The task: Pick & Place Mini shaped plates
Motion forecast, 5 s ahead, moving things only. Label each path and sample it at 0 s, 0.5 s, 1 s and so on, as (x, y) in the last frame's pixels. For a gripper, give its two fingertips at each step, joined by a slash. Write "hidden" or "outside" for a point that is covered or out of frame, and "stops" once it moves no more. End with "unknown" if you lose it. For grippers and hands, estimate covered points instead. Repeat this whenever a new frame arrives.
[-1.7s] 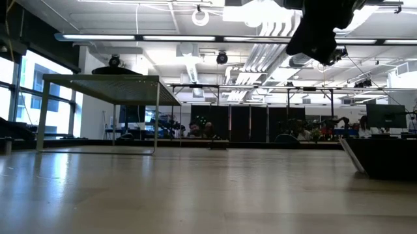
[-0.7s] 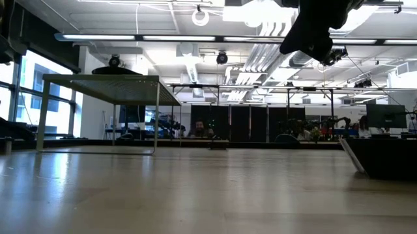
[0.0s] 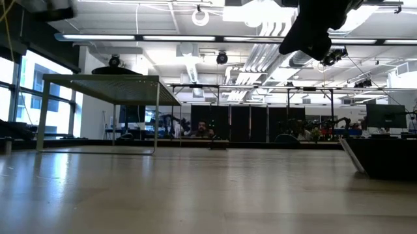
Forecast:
small round black plate: (55, 13) (93, 31) (119, 48) (115, 63) (118, 67) (113, 73) hidden hidden hidden hidden hidden
robot's left gripper: outside (126, 15)/(126, 15) (104, 53)/(104, 53) (103, 62)/(103, 62) (107, 67)/(107, 66) (106, 66)/(109, 62) (100, 55)/(103, 51) (115, 20)/(115, 20) (139, 33)/(139, 33) (159, 22)/(159, 22) (158, 27)/(158, 27)
robot's right gripper: (281, 53)/(281, 53) (280, 52)/(280, 52) (280, 52)/(280, 52) (278, 50)/(278, 50) (277, 51)/(277, 51) (275, 51)/(275, 52) (268, 49)/(268, 49) (252, 64)/(252, 64) (257, 95)/(257, 95) (259, 102)/(261, 103) (250, 120)/(256, 124)

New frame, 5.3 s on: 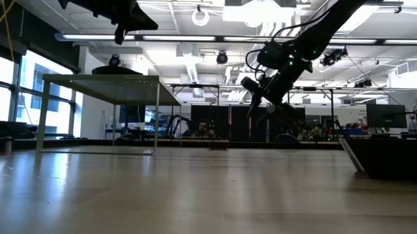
robot's right gripper: (247, 118)/(256, 124) (235, 135)/(243, 139) (234, 141)/(237, 143) (238, 137)/(238, 137) (242, 123)/(242, 123) (235, 122)/(237, 123) (234, 114)/(239, 117) (237, 125)/(244, 129) (237, 130)/(244, 134) (236, 134)/(244, 138) (235, 134)/(242, 138)

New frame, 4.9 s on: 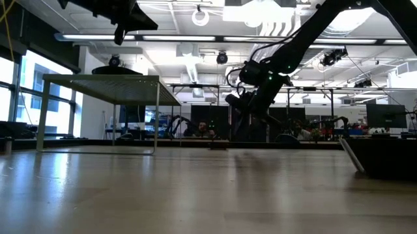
shallow square black plate: (219, 144) (219, 144) (218, 144) (223, 141) (226, 134) (227, 114) (216, 72) (207, 43) (205, 36) (195, 33) (160, 47)
robot's left gripper: (158, 27)/(158, 27) (158, 28)/(158, 27) (158, 27)/(158, 27) (158, 27)/(158, 27) (156, 31)/(156, 31) (156, 30)/(156, 30) (170, 36)/(170, 33) (190, 32)/(192, 28) (193, 34)/(196, 31) (193, 34)/(194, 33) (155, 48)/(155, 48)
robot's right gripper: (235, 134)/(243, 138) (226, 143)/(231, 146) (226, 143)/(227, 143) (228, 131)/(228, 131) (240, 134)/(240, 134) (238, 122)/(238, 122) (225, 62)/(225, 62) (216, 33)/(216, 33) (213, 28)/(213, 28) (210, 24)/(210, 25) (210, 23)/(214, 28)

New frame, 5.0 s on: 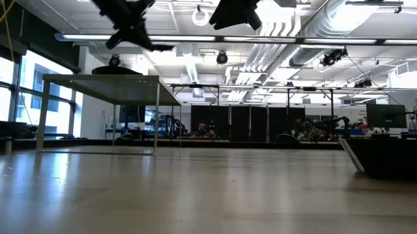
shallow square black plate: (160, 47) (143, 73) hidden hidden hidden hidden hidden hidden hidden hidden hidden
deep angular black dish: (387, 158) (387, 158) (387, 158) (387, 158) (387, 158) (387, 158) (387, 158) (337, 134) (275, 105) (199, 114) (157, 145)
robot's left gripper: (155, 48)/(155, 48) (137, 76)/(137, 76) (129, 82)/(129, 82) (128, 82)/(133, 77) (121, 77)/(126, 72) (134, 51)/(135, 50) (138, 51)/(138, 50) (138, 50)/(138, 49) (142, 31)/(142, 31) (144, 23)/(144, 23) (138, 19)/(138, 19)
robot's right gripper: (210, 23)/(214, 28) (210, 23)/(214, 27) (210, 23)/(214, 27) (210, 22)/(214, 27) (213, 26)/(214, 28) (249, 42)/(249, 42) (383, 112)/(378, 120) (395, 155)/(389, 158) (333, 105)/(333, 106) (218, 107)/(218, 108) (174, 118)/(176, 121)

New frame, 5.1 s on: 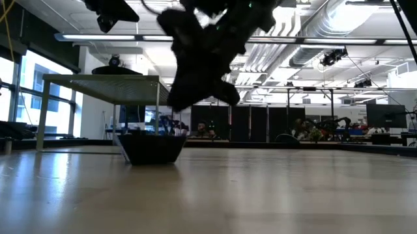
deep angular black dish: (151, 149) (150, 150) (150, 150) (150, 150) (150, 150) (150, 150) (150, 150) (150, 149) (163, 98) (186, 14) (157, 50)
robot's left gripper: (138, 20)/(138, 20) (141, 40)/(141, 40) (141, 62)/(141, 62) (141, 92)/(143, 89) (135, 92)/(140, 87) (118, 71)/(120, 64) (116, 117)/(123, 112) (113, 145)/(124, 139) (125, 121)/(125, 121) (168, 23)/(168, 23) (141, 48)/(141, 48)
robot's right gripper: (170, 108)/(175, 112) (205, 69)/(205, 70) (256, 65)/(256, 66) (270, 60)/(270, 61) (270, 60)/(270, 61) (270, 61)/(270, 61) (270, 60)/(270, 60) (270, 60)/(270, 60) (271, 61)/(271, 61) stops

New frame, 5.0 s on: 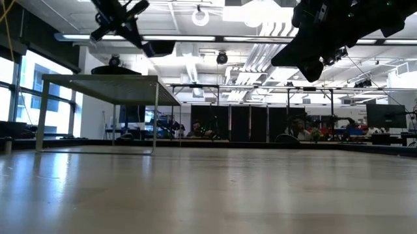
deep angular black dish: (158, 48) (144, 74) hidden hidden hidden hidden hidden hidden hidden hidden hidden
robot's left gripper: (142, 47)/(142, 47) (127, 71)/(127, 71) (123, 76)/(125, 75) (124, 71)/(128, 69) (156, 42)/(156, 41) (183, 32)/(183, 32) (177, 26)/(177, 26) (181, 13)/(181, 13) (179, 29)/(179, 29) (166, 28)/(166, 28) (145, 31)/(145, 31)
robot's right gripper: (272, 63)/(272, 63) (272, 63)/(272, 63) (271, 63)/(271, 63) (271, 64)/(271, 64) (268, 66)/(268, 66) (266, 62)/(266, 62) (280, 40)/(280, 40) (306, 14)/(306, 14) (311, 36)/(311, 36) (310, 41)/(310, 41) (310, 42)/(310, 43)

